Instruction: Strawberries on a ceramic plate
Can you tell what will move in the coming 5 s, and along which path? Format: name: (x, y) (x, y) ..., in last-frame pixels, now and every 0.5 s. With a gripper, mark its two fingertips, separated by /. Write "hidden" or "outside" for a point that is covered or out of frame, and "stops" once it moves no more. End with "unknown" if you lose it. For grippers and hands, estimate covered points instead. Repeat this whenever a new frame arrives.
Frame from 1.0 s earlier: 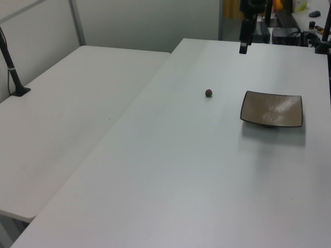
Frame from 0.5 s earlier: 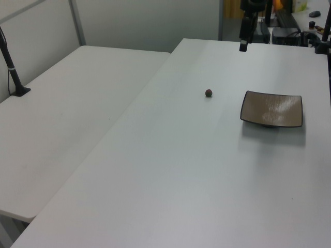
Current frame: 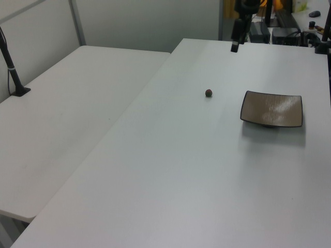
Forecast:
small red strawberry: (209, 93) (209, 93) (209, 93) (209, 93) (209, 93) (209, 93) (209, 93) (207, 86) (218, 58) (234, 52) (255, 60)
gripper: (241, 45)/(234, 52) (224, 53)/(215, 60) (215, 60)/(205, 69) (211, 68)/(202, 78) (212, 79)/(203, 90) (213, 84)/(206, 95) (212, 92)/(209, 97) (210, 87)/(207, 91) (219, 59)/(216, 64) (232, 52)/(230, 56) (256, 58)/(256, 62)

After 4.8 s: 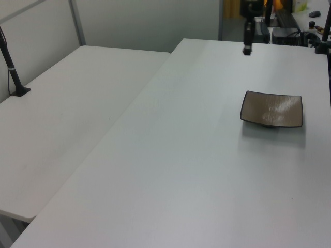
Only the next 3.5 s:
small red strawberry: (247, 51) (266, 73) (270, 95) (270, 107) (268, 111) stops
gripper: (247, 51)/(246, 55) (267, 73)/(267, 77) (271, 94)/(272, 98) (270, 106)/(271, 111) (269, 106)/(270, 114) (255, 79)/(256, 91) (246, 44)/(243, 55) (243, 30)/(237, 39)

